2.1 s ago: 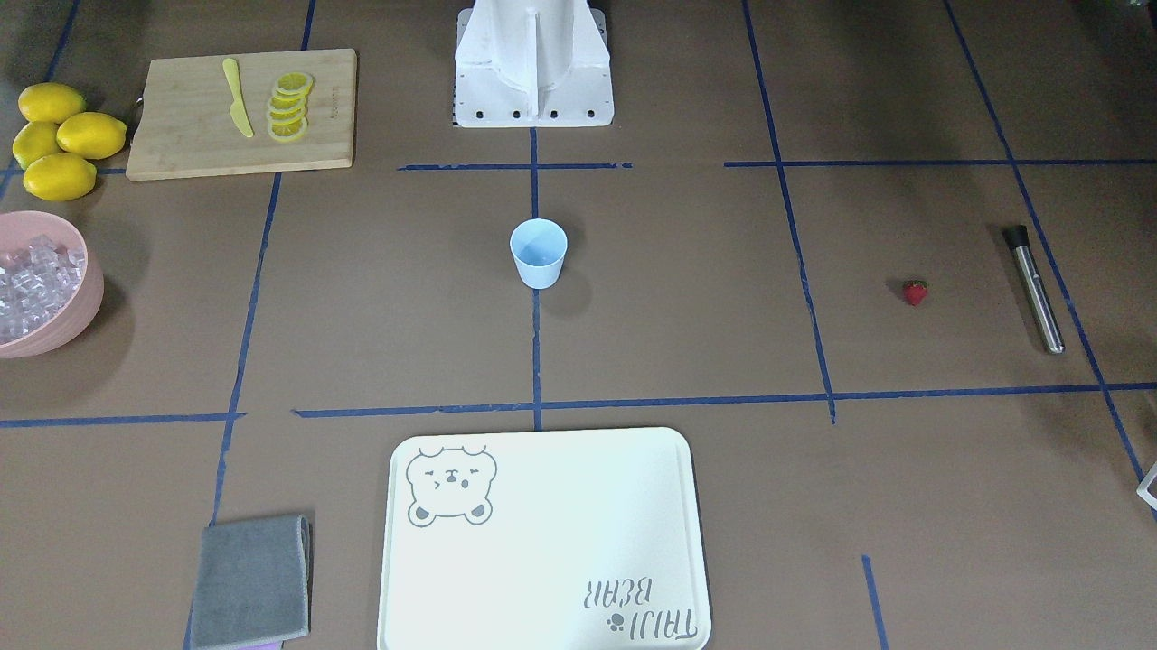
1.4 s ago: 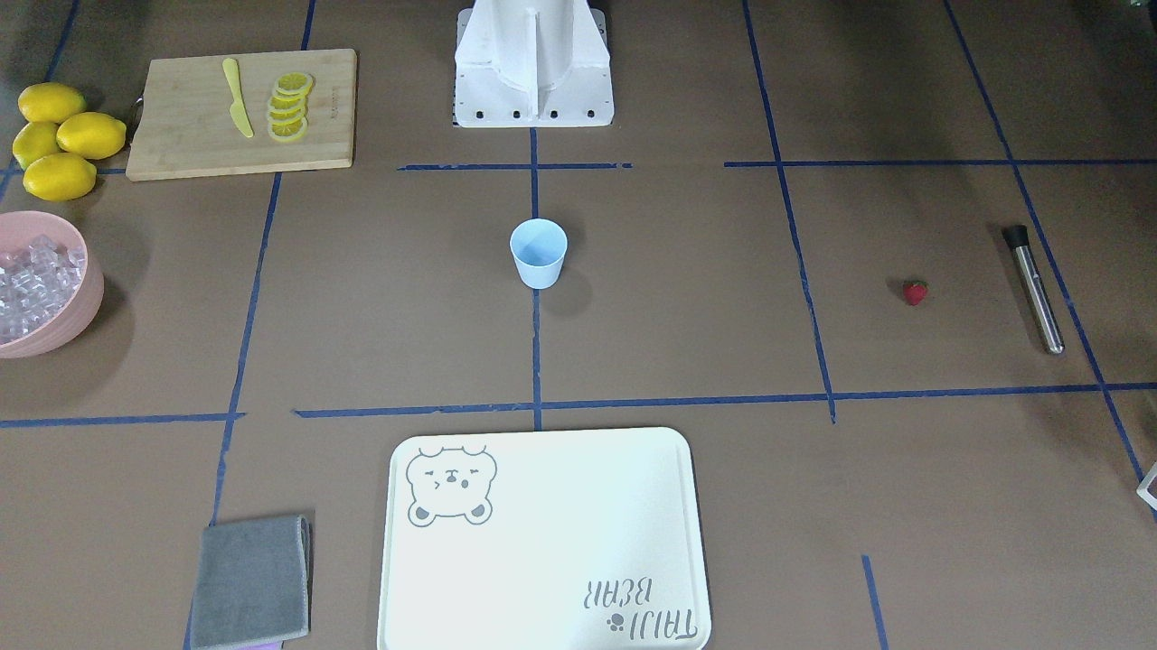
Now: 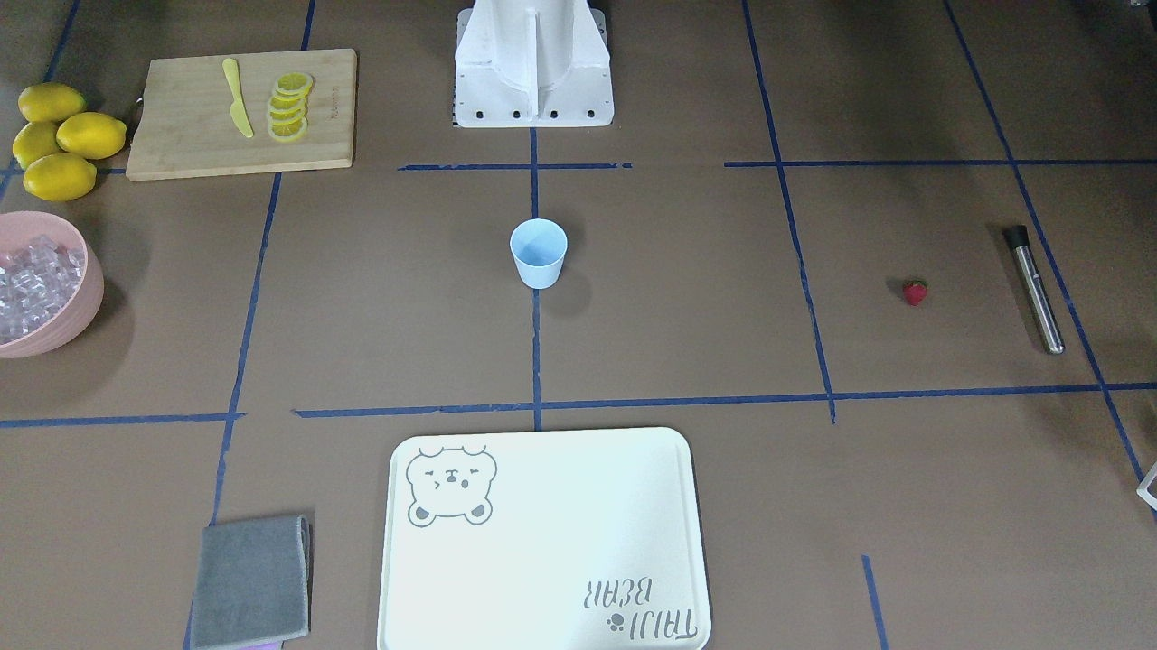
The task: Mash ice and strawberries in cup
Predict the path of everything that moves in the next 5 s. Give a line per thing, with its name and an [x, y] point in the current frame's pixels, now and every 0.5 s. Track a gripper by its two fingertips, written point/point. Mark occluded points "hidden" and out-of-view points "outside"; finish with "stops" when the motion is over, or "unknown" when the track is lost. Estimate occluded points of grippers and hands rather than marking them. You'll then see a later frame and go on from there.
clear ice cube: [40, 294] [40, 294] [40, 294] [40, 294] [40, 294] [40, 294] [40, 294] [39, 294] [38, 293] [98, 280] [232, 253]
robot's right gripper: outside [1, 220]/outside [13, 244]/outside [39, 267]/outside [45, 277]/[6, 243] [43, 280]/[7, 247] [49, 282]/[14, 251] [49, 295]/[15, 264] [47, 296]/[22, 271] [46, 286]/[36, 276] [97, 242]/[86, 236]

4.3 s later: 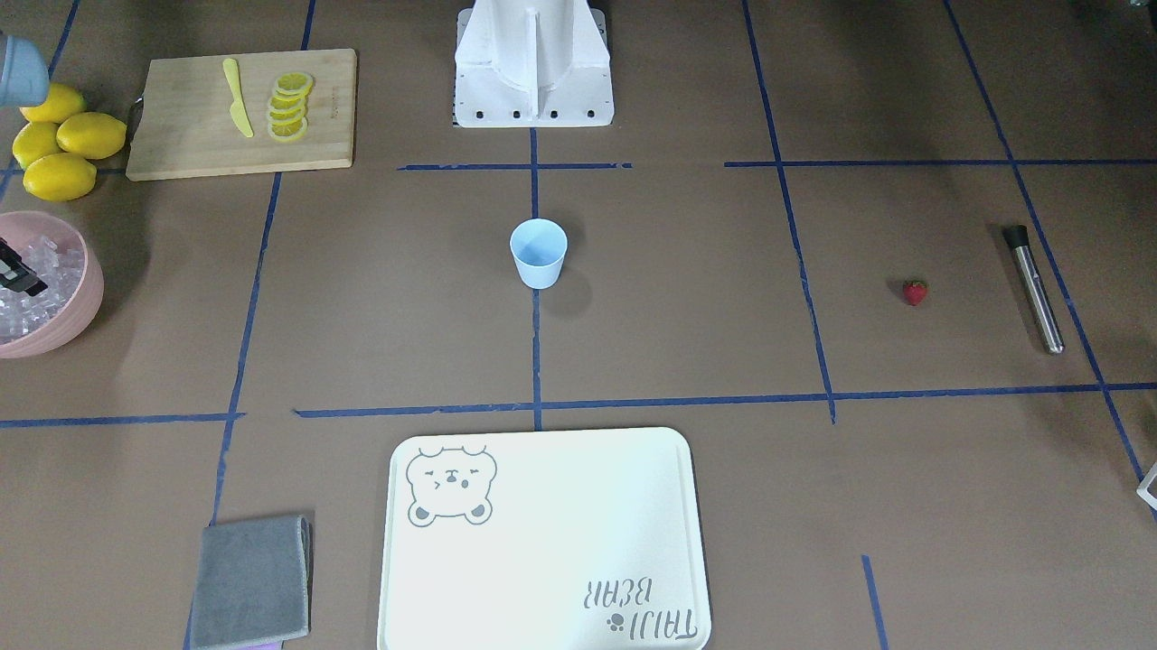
clear ice cube: [38, 292] [172, 265] [306, 238] [431, 217] [511, 233] [551, 245] [541, 253] stops
robot's right gripper: [43, 290]/[33, 280] [58, 266]/[48, 257] [200, 219]/[188, 215] [450, 217]/[438, 213] [555, 244]/[542, 238] [565, 237]/[553, 232] [558, 237]/[545, 232] [566, 239]/[529, 223] [542, 226]/[505, 210] [439, 227]/[401, 209] [249, 236]/[206, 223]

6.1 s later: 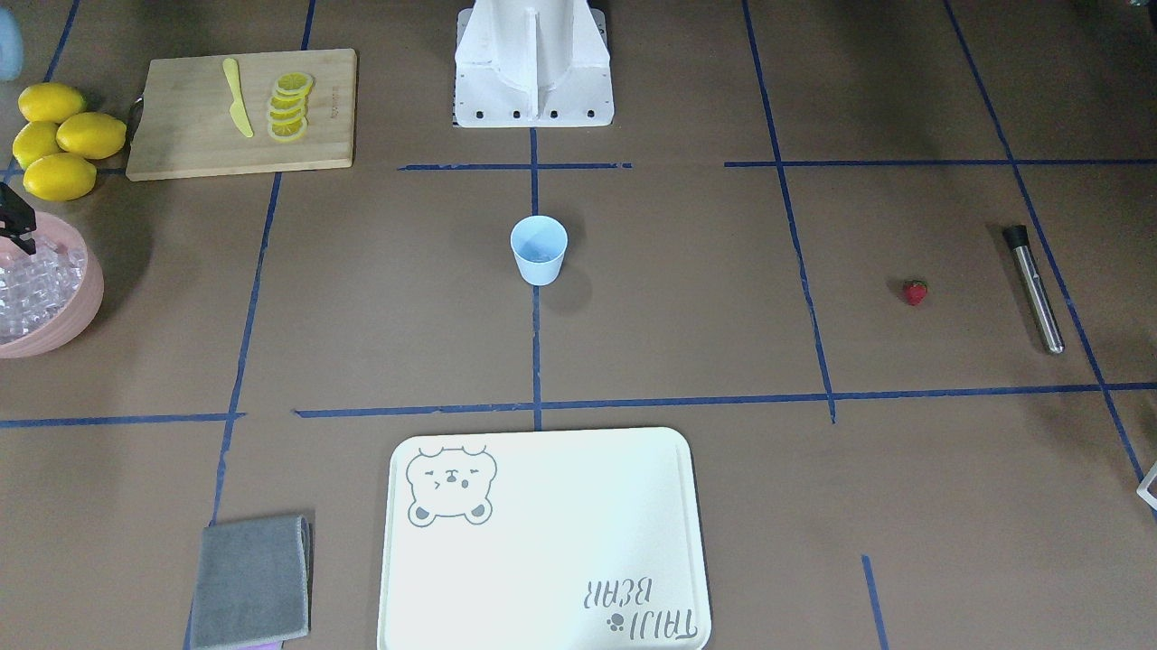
clear ice cube: [14, 273] [14, 273] [14, 273] [14, 273] [13, 274] [6, 277] [81, 264] [214, 240] [340, 224] [454, 224] [510, 231]
robot's right gripper: [33, 251]/outside [28, 252]/outside [23, 257]/outside [23, 262]/outside [25, 265]/outside [13, 273]/outside [33, 258]/[14, 264] [146, 233]/[130, 238] [394, 221]/[379, 223] [512, 222]/[497, 222] [542, 225]/[527, 225]

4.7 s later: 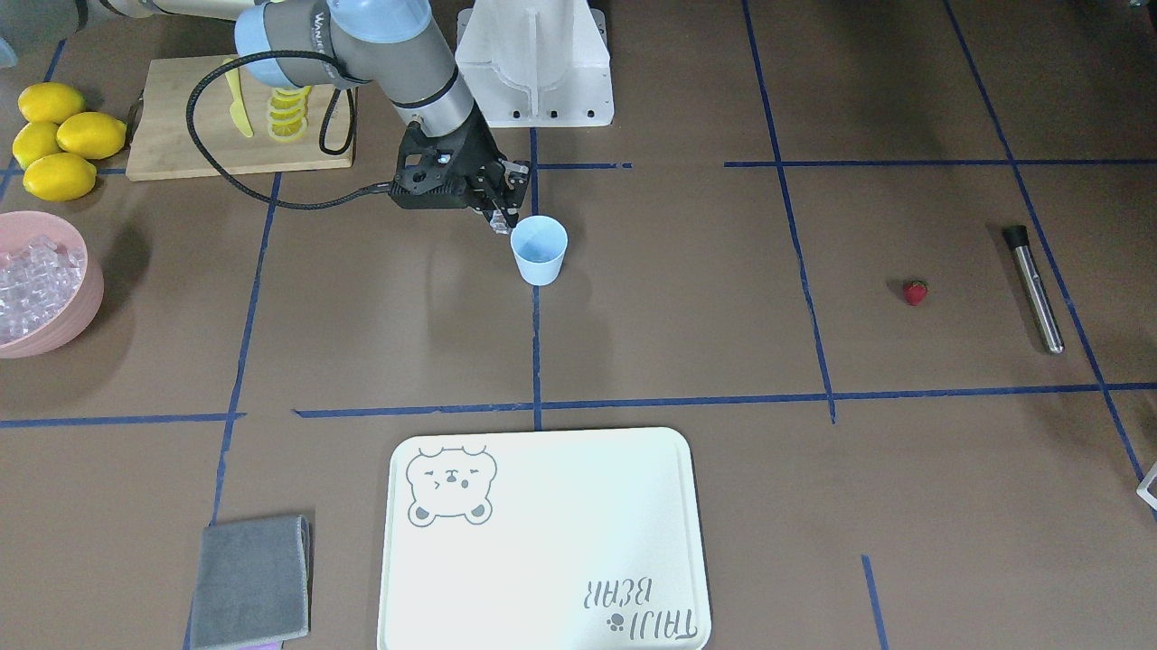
clear ice cube: [499, 224] [517, 236] [535, 248] stops
robot's right gripper: [526, 221]/[511, 221] [546, 228]/[532, 228] [556, 229]/[523, 229] [560, 223]/[513, 224] [458, 212]/[396, 212] [269, 231]/[199, 239] [113, 272]/[33, 288] [35, 294]/outside [37, 289]/outside stops

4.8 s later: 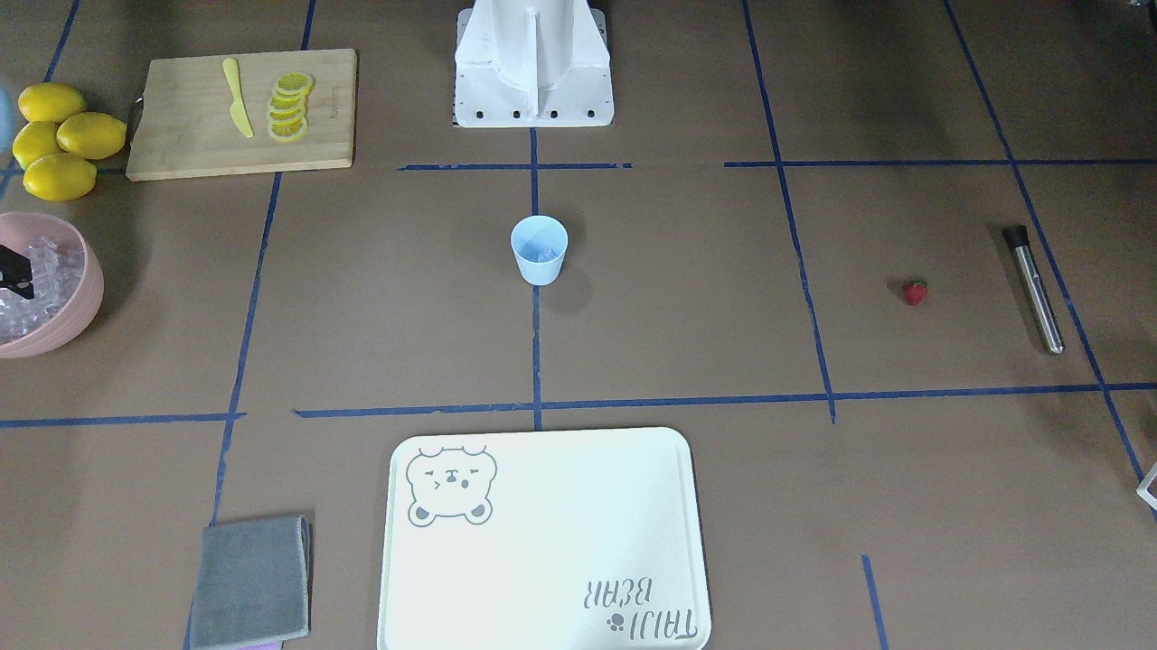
clear ice cube: [22, 298] [20, 295] [18, 293] [45, 284] [236, 242] [371, 223] [432, 233] [494, 242] [537, 249] stops
robot's left gripper: outside outside outside outside outside outside outside outside/[1151, 187] outside/[1138, 191] outside/[1102, 201] [1062, 238]/[1004, 229]
robot's right gripper: [33, 294]/outside [26, 297]/outside [13, 302]/outside [39, 284]/[21, 289] [195, 246]/[178, 248] [435, 212]/[419, 210] [533, 225]/[518, 224] [547, 229]/[533, 227] [561, 227]/[519, 222] [527, 216]/[467, 210] [334, 217]/[270, 216]

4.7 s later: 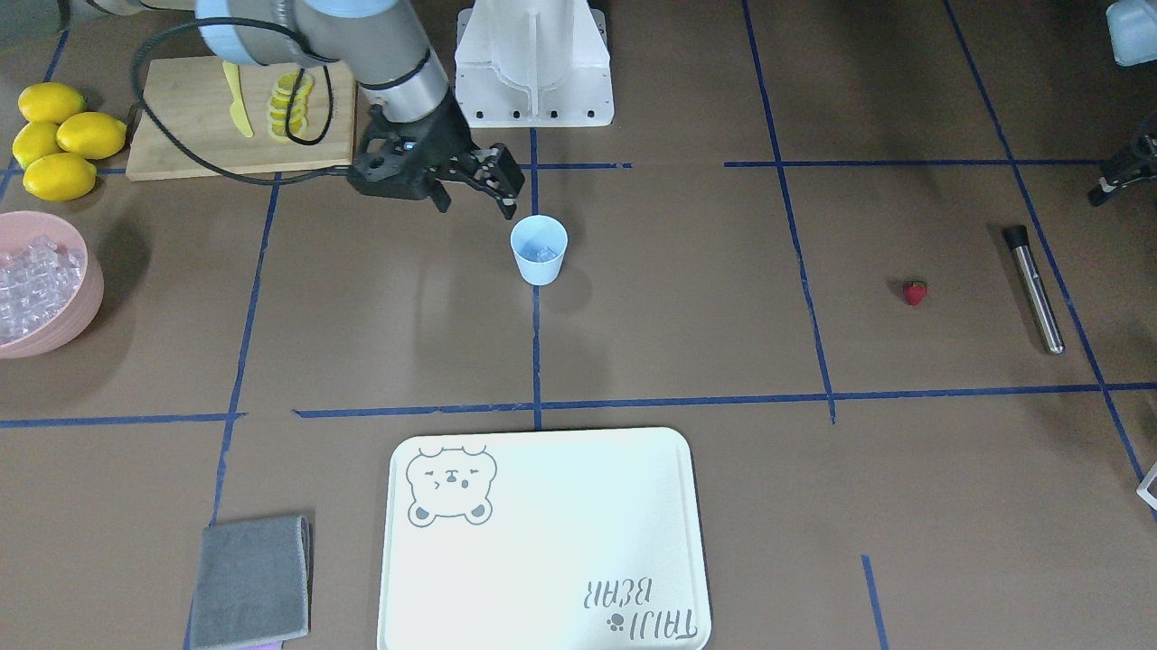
red strawberry: [915, 291] [915, 291] [915, 291] [915, 291] [915, 291] [915, 291] [915, 291] [910, 292] [897, 294] [744, 264] [591, 235]
robot's left gripper: [1124, 217]/[1066, 211] [1022, 254]/[963, 244] [966, 293]/[908, 283] [947, 300]/[890, 290] [944, 299]/[887, 289] [943, 299]/[887, 289] [939, 298]/[884, 288] [929, 297]/[889, 290] [899, 297]/[881, 294] [761, 291]/[742, 289] [578, 237]/[558, 234]
robot's right gripper: [457, 212]/[397, 207] [253, 219]/[186, 222] [142, 213]/[71, 221] [132, 213]/[60, 222] stops

